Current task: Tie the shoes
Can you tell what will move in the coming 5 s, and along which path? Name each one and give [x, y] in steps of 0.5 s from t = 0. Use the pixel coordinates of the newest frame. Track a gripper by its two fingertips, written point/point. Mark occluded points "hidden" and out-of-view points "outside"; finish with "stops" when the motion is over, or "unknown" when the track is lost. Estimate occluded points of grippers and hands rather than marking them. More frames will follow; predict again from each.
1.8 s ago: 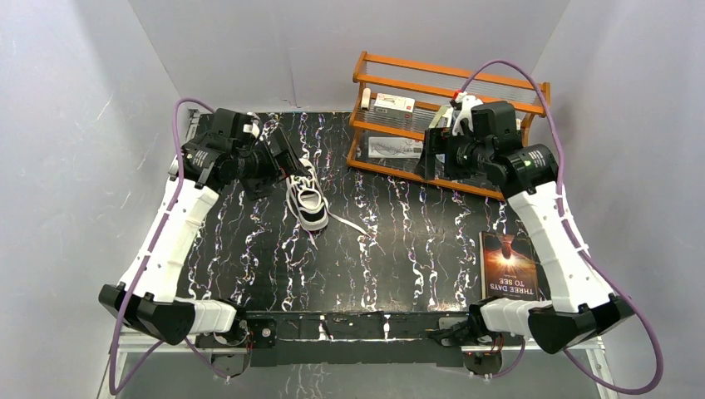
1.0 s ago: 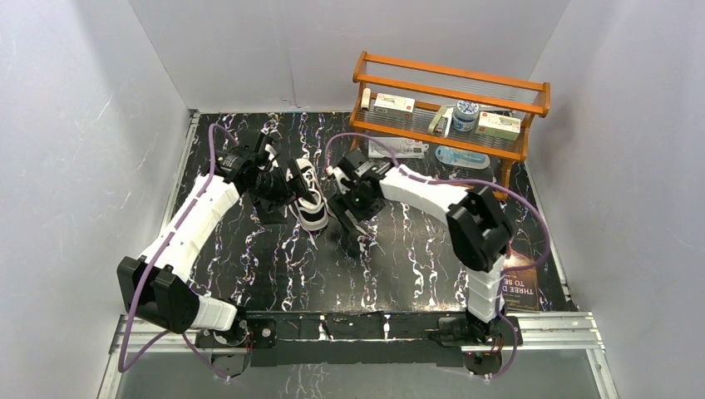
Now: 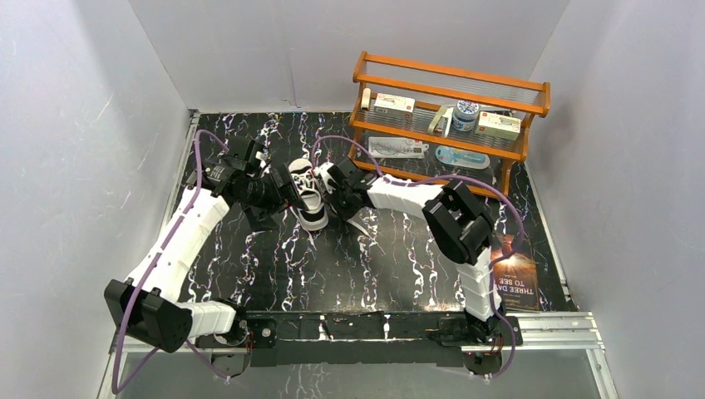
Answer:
black and white laced sneaker: [307, 195] [308, 194] [308, 192] [309, 193] [321, 214] [324, 219] [324, 219] [335, 236] [343, 250] [346, 256] [354, 251]
robot's left gripper: [279, 226]/[307, 208] [296, 225]/[314, 214] [292, 215]/[316, 199] [299, 212]/[314, 202] [321, 232]/[327, 228] [327, 256]/[341, 248] [312, 236]/[331, 223] [330, 257]/[338, 254] [318, 258]/[348, 252] [317, 264]/[339, 252] [345, 261]/[365, 248]
robot's right gripper: [341, 217]/[342, 216] [352, 217]/[352, 217] [354, 217]/[354, 217] [355, 218]/[355, 218] [365, 220]/[365, 220] [386, 243]/[386, 243] [381, 237]/[381, 237] [383, 236]/[383, 236] [388, 253]/[388, 253] [388, 244]/[388, 244] [390, 234]/[390, 234]

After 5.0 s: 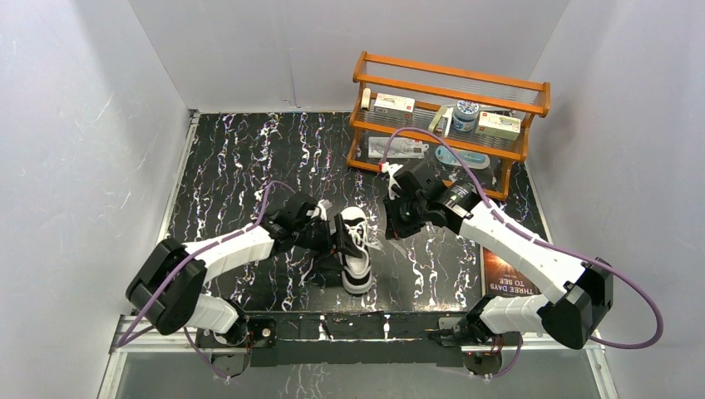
robot's left gripper: [344, 267]/[361, 254] [303, 235]/[327, 223] [319, 240]/[328, 240] [329, 236]/[331, 236] [327, 243]/[328, 243] [324, 255]/[325, 255] [327, 256]/[328, 256] [328, 249]/[329, 249] [329, 256]/[330, 256] stops
robot's right gripper: [387, 235]/[387, 235] [395, 228]/[395, 228] [391, 226]/[391, 226] [390, 227]/[390, 227] [378, 223]/[378, 223] [372, 200]/[372, 200] [367, 204]/[367, 204] [349, 196]/[349, 196] [313, 205]/[313, 205] [302, 232]/[302, 232] [302, 226]/[302, 226]

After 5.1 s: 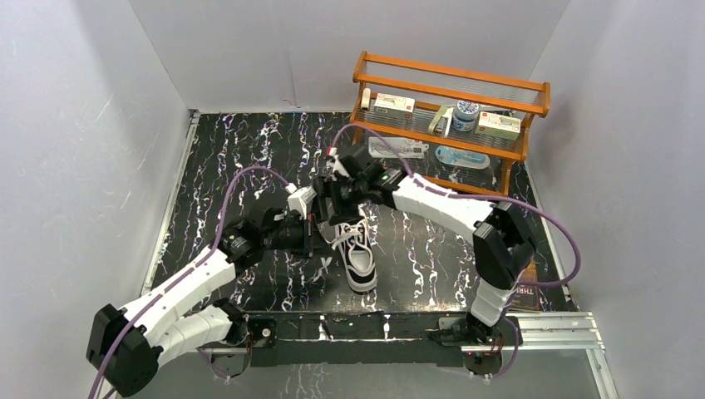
robot's left gripper: [334, 251]/[335, 251] [354, 220]/[355, 220] [350, 216]/[351, 215] [348, 212]/[349, 211] [346, 212]/[346, 211] [342, 210]/[343, 209] [343, 210]/[344, 208] [343, 210]/[344, 208] [341, 206]/[342, 205] [339, 202]/[339, 200] [335, 202]/[337, 200]
robot's right gripper: [310, 223]/[330, 222] [355, 231]/[367, 227] [342, 242]/[351, 237] [333, 236]/[343, 231] [337, 236]/[337, 236] [340, 241]/[344, 239] [332, 237]/[342, 231] [323, 231]/[333, 224] [322, 230]/[332, 224] [329, 230]/[329, 230] [359, 208]/[359, 208]

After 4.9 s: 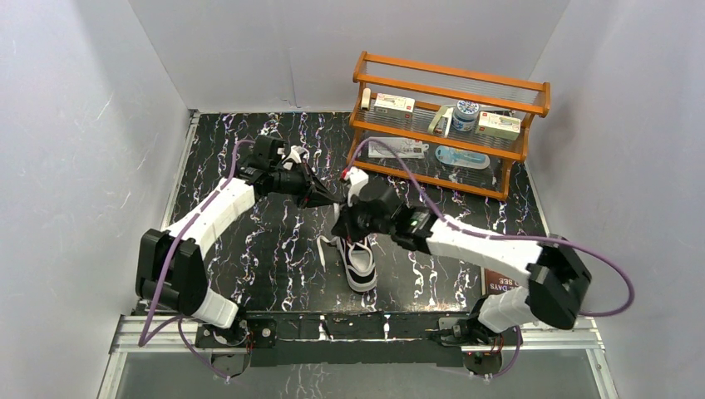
robot's left gripper: [338, 201]/[339, 200] [334, 202]/[336, 200] [333, 205]/[335, 204] [329, 213]/[335, 208] [332, 238]/[348, 229] [350, 236]/[354, 234] stops
robot's right gripper: [334, 229]/[334, 229] [358, 205]/[358, 205] [350, 204]/[350, 204] [352, 216]/[352, 216] [351, 224]/[351, 224] [349, 224]/[349, 224] [348, 224]/[348, 224] [347, 223]/[347, 223] [346, 223]/[346, 223] [346, 224]/[346, 224] [348, 229]/[348, 229]

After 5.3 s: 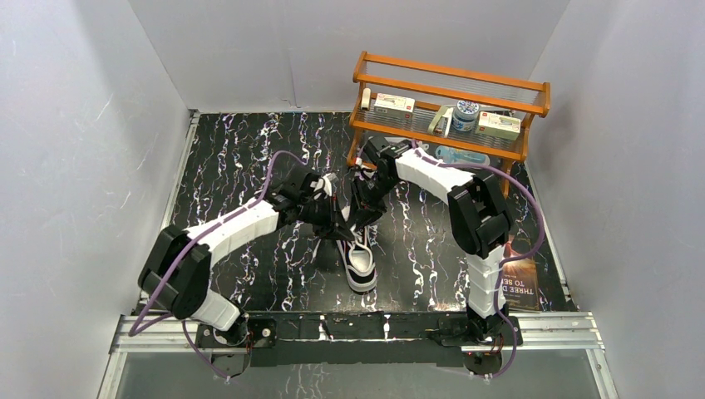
robot's left gripper: [353, 239]/[354, 238] [352, 240]/[354, 239] [351, 244]/[352, 244] [350, 253]/[351, 252] [348, 258]/[350, 258] [347, 256]/[347, 256] [346, 259]/[347, 258] [348, 254]/[349, 253] [351, 248]/[352, 248] [356, 244]/[357, 243] [326, 235]/[346, 229]
robot's right gripper: [348, 227]/[355, 229] [356, 224]/[372, 229] [345, 231]/[353, 235] [350, 233]/[363, 238] [347, 241]/[360, 247] [344, 242]/[357, 247] [339, 248]/[345, 251] [342, 242]/[350, 247] [346, 236]/[357, 244] [345, 242]/[348, 244] [370, 234]/[370, 234]

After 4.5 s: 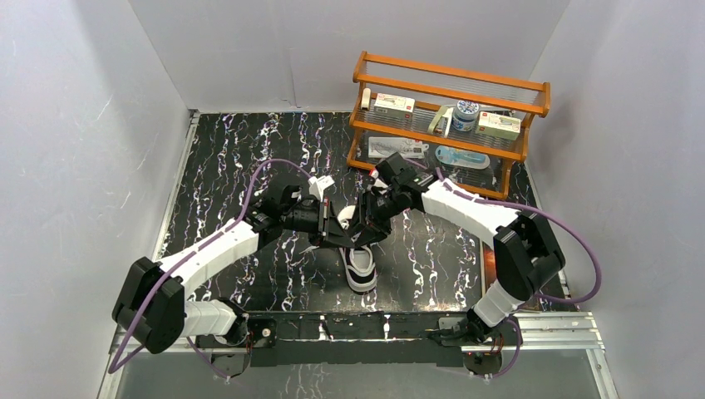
robot's left gripper: [354, 245]/[355, 244] [344, 236]/[359, 231] [317, 232]/[333, 237] [332, 235]/[340, 243] [325, 237]/[326, 237] [308, 254]/[309, 253] [325, 236]/[338, 243] [343, 237]/[345, 239] [303, 231]/[304, 232] [263, 248]/[265, 247] [261, 242]/[262, 241]
robot's right gripper: [344, 239]/[353, 245] [361, 234]/[361, 234] [371, 237]/[371, 237] [371, 234]/[371, 234] [379, 237]/[379, 237] [407, 231]/[407, 231] [400, 228]/[400, 228] [402, 230]/[402, 230] [414, 231]/[414, 231] [440, 242]/[440, 242] [453, 241]/[453, 241]

